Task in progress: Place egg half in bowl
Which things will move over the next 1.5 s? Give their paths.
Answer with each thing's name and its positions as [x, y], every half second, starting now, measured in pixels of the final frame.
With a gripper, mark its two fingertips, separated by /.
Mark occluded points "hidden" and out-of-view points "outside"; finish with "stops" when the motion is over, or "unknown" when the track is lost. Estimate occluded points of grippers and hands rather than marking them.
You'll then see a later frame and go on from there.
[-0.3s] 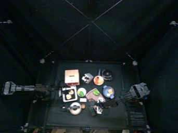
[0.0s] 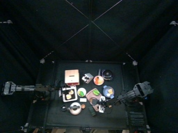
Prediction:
robot's right gripper: [98, 107]/[98, 102] [103, 96]/[104, 92] [105, 95]/[107, 90] [105, 95]/[108, 90]

